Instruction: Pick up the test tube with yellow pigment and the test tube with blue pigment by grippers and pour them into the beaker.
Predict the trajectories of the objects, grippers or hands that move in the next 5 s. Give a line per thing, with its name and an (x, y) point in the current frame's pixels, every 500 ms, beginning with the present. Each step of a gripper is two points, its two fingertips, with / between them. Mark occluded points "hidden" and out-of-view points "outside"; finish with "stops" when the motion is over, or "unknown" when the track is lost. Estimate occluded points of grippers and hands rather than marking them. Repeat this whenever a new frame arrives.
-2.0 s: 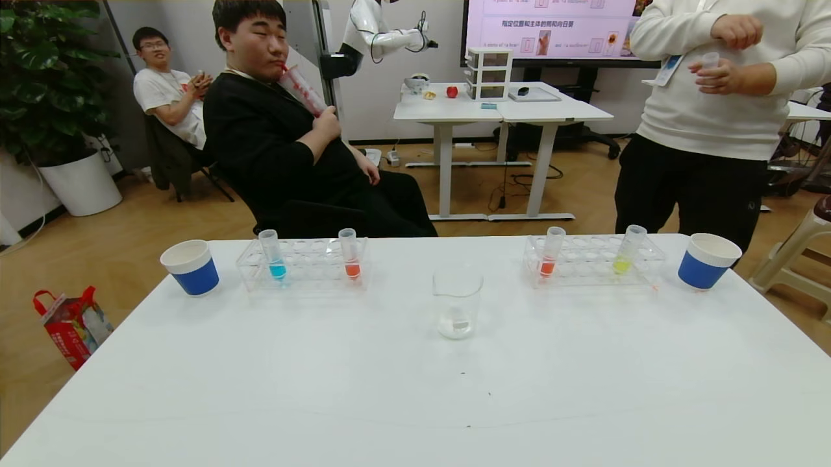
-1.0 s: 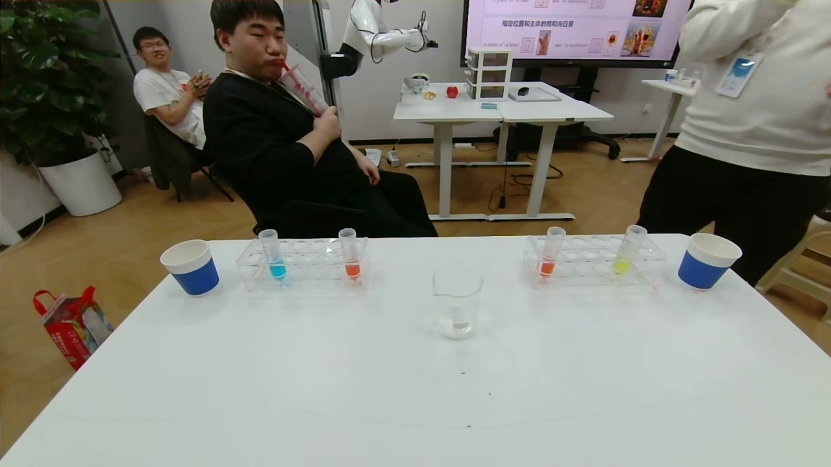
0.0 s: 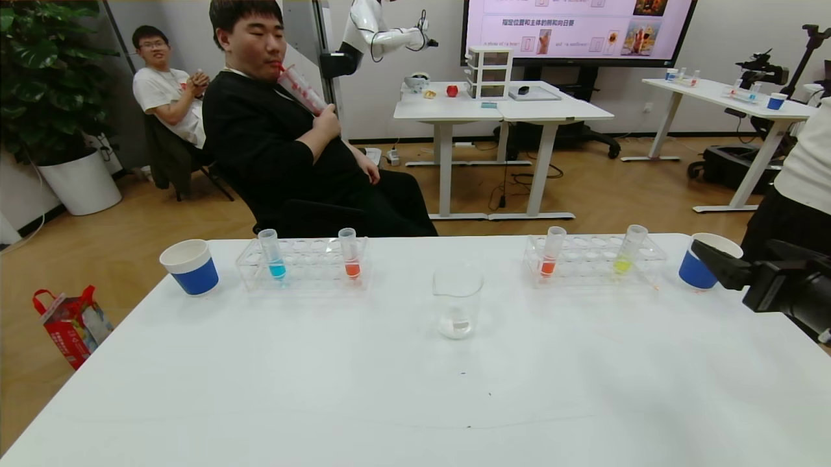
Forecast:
test tube with yellow pigment: (628, 252) (628, 252) (628, 252) (630, 249) (632, 246) (635, 242) (640, 219) (634, 196) (554, 187) (492, 195) (473, 220)
right gripper: (692, 243)/(769, 241) (636, 246)/(698, 243) (608, 239)/(663, 235) (604, 231)/(652, 229) (612, 224)/(652, 226) (619, 218)/(652, 222) (625, 195)/(658, 198) (616, 173)/(652, 174) (534, 169)/(568, 166) (472, 187)/(497, 176) (445, 221)/(459, 200)

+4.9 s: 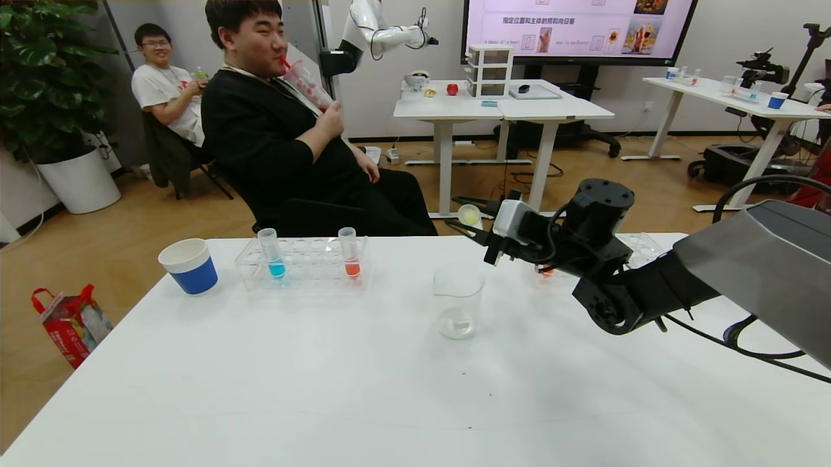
test tube with yellow pigment: (473, 221) (473, 217) (473, 222) (474, 224) (476, 218) (477, 215) (473, 219) (465, 222) (488, 178) (532, 169) (567, 189)
right gripper: (445, 221)/(460, 200) (445, 221)/(453, 199) (445, 232)/(451, 210) (446, 235)/(451, 214) (450, 230)/(454, 210) (451, 229)/(453, 211) (445, 235)/(447, 219) (438, 237)/(439, 220) (460, 181)/(471, 155) (510, 153)/(533, 137) (547, 166)/(577, 161)

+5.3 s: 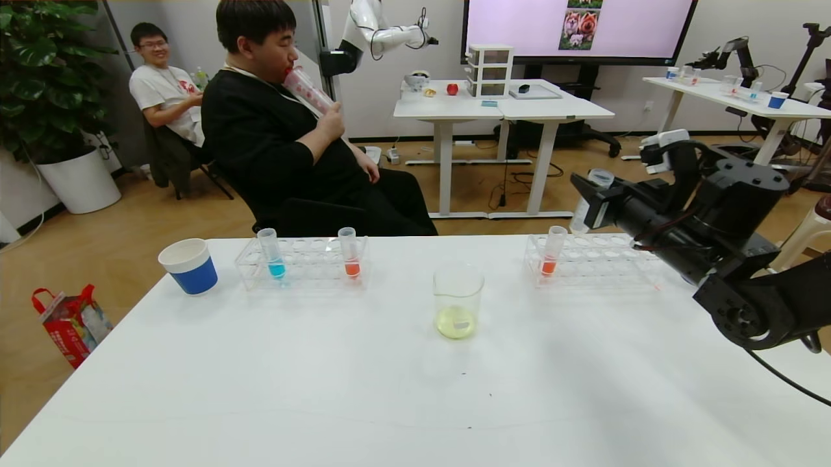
test tube with yellow pigment: (590, 202) (701, 195) (739, 208) (731, 229) (720, 249) (707, 254) (700, 256) (699, 255) (702, 255) (708, 259) (700, 256)
right gripper: (571, 175)/(606, 178) (684, 168)/(714, 165) (723, 179)/(756, 182) (719, 201)/(750, 204) (708, 219)/(743, 222) (695, 216)/(746, 214) (662, 198)/(720, 192) (626, 171)/(686, 164) (647, 143)/(719, 134) (776, 138)/(823, 135) outside

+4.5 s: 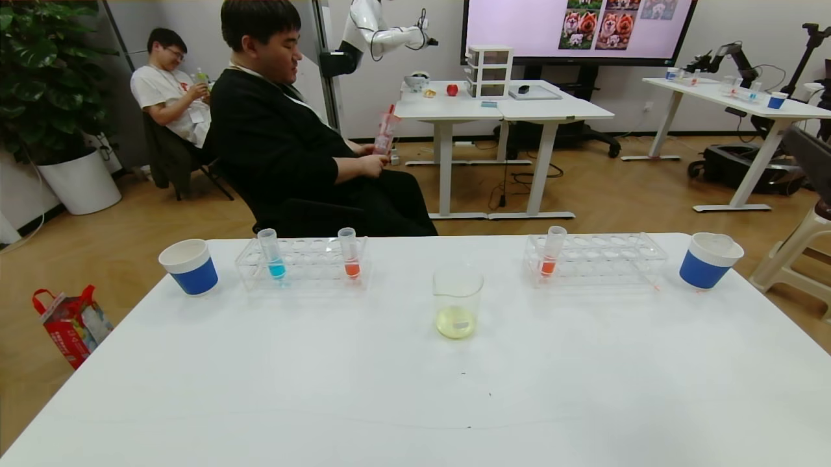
left gripper: outside outside outside outside outside outside outside (17, 331)/(77, 324) (114, 213)/(200, 219) (217, 218)/(281, 222) (240, 237)/(297, 239)

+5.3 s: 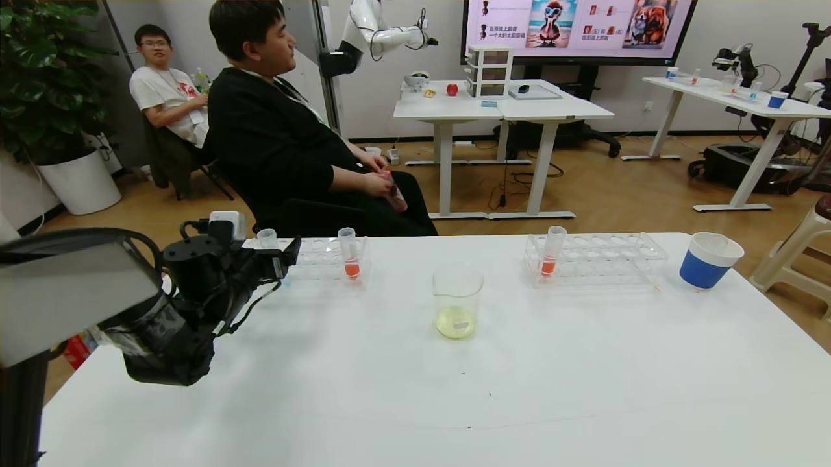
test tube with blue pigment: (273, 256) (273, 256) (273, 256) (271, 250) (266, 232) (276, 215) (343, 202) (407, 190) (421, 201) (432, 202) (451, 219)
left gripper: (244, 239)/(300, 239) (250, 239)/(301, 237) (256, 240)/(291, 238) (258, 235)/(283, 232) (252, 217)/(278, 213) (261, 200)/(288, 195) (331, 186)/(361, 187) (397, 174)/(430, 181) (417, 182)/(447, 201) (449, 184)/(457, 208) (470, 206)/(471, 228)

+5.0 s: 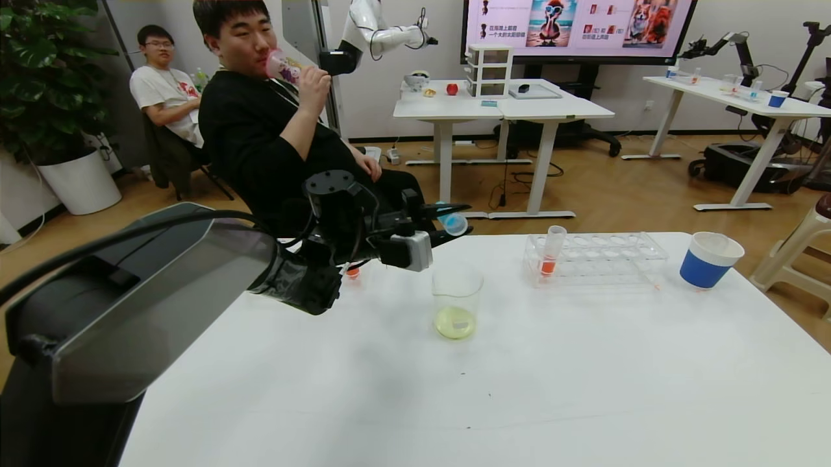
test tube with blue pigment: (451, 219) (451, 228) (452, 226) (452, 225) (453, 225) (454, 226) (446, 211) (414, 202) (373, 194) (342, 190) (241, 187)
left gripper: (470, 206)/(471, 228) (474, 220)/(473, 241) (475, 219)/(474, 239) (477, 223)/(475, 240) (479, 227)/(475, 241) (480, 229)/(476, 244) (468, 203)/(465, 225) (423, 189)/(433, 205) (367, 180)/(394, 185) (332, 175)/(363, 177) (224, 169)/(255, 166)

